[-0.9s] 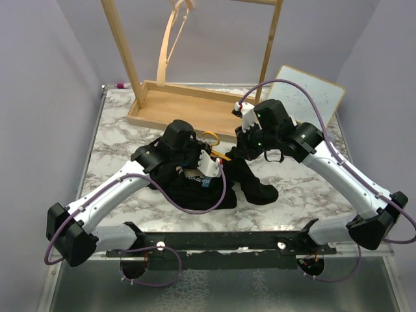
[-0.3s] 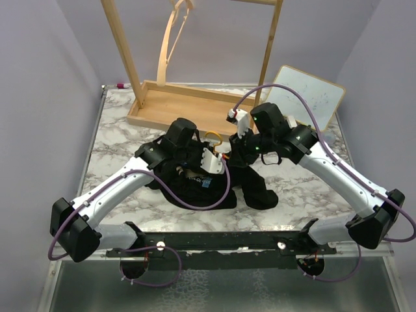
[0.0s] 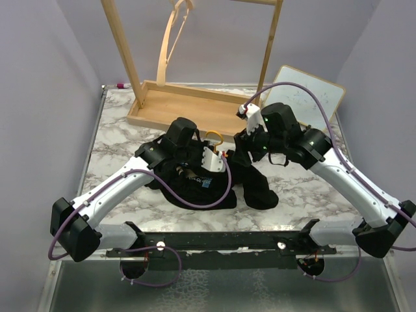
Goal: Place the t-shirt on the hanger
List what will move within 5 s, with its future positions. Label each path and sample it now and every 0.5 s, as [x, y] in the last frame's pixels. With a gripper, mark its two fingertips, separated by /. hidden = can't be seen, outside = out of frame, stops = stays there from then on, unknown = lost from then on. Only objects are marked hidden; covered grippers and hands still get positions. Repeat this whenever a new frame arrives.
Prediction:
black printed t-shirt: [210, 176] [213, 177] [213, 177] [214, 179] [215, 178] [219, 170] [226, 152] [245, 103] [242, 100] [240, 94] [235, 81]
yellow plastic hanger: [211, 151] [214, 149] [218, 146] [218, 148] [219, 149] [228, 136] [250, 105] [271, 56] [253, 48] [252, 37] [248, 24]
robot's left gripper: [207, 148]/[206, 150] [209, 147]/[209, 149] [209, 147]/[209, 148] [210, 145]/[210, 146] [210, 143]/[210, 144] [203, 114]/[210, 133] [194, 112]/[205, 129] [190, 105]/[203, 120] [192, 105]/[205, 119] [194, 106]/[207, 120] [196, 111]/[208, 125]
robot's right gripper: [233, 158]/[242, 149] [245, 167]/[254, 158] [246, 163]/[247, 162] [242, 169]/[247, 164] [238, 174]/[239, 172] [251, 160]/[252, 158] [270, 137]/[272, 136] [285, 95]/[288, 93] [271, 81]/[274, 80] [263, 66]/[266, 65] [259, 54]/[261, 53]

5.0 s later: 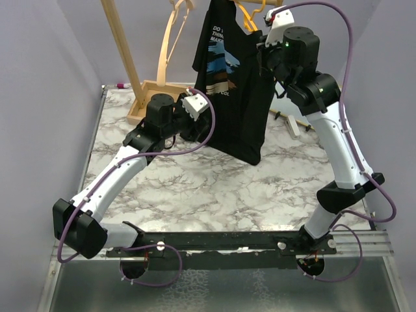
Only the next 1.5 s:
black printed t-shirt: [235, 81] [234, 79] [238, 82] [243, 88]
robot's left gripper: [196, 111]/[208, 125] [198, 112]/[210, 126] [198, 114]/[210, 127] [195, 122]/[209, 135]
robot's right gripper: [259, 54]/[261, 54] [260, 47]/[262, 46] [256, 51]/[258, 50] [246, 67]/[268, 62]

